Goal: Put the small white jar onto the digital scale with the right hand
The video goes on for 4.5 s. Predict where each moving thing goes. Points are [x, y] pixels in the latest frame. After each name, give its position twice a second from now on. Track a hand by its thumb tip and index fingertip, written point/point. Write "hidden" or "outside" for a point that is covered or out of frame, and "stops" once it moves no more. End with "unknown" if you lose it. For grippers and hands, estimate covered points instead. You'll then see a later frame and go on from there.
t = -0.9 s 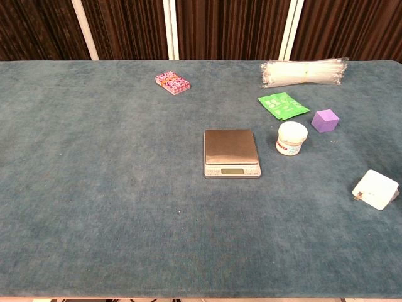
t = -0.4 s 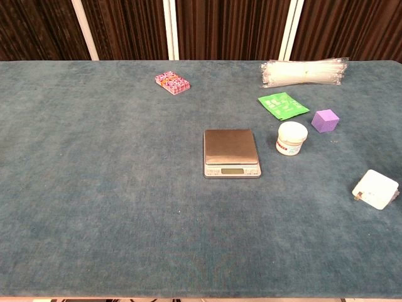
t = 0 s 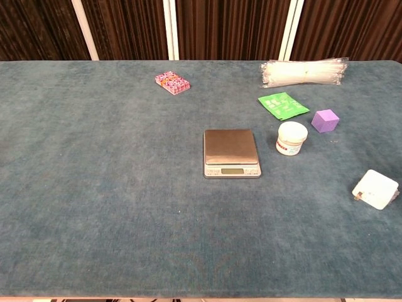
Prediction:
small white jar: [291, 138] [291, 138] [291, 138] [291, 138] [292, 138] [291, 132] [258, 124] [234, 126] [226, 135] [226, 135]
right robot hand: outside [400, 131]/[362, 62] [326, 137]/[295, 86] [309, 152]/[282, 116] [297, 155]/[278, 130] [291, 145]/[279, 124] [259, 138]/[246, 116] [237, 141]/[220, 116] [240, 146]/[209, 105] [253, 129]/[217, 77]

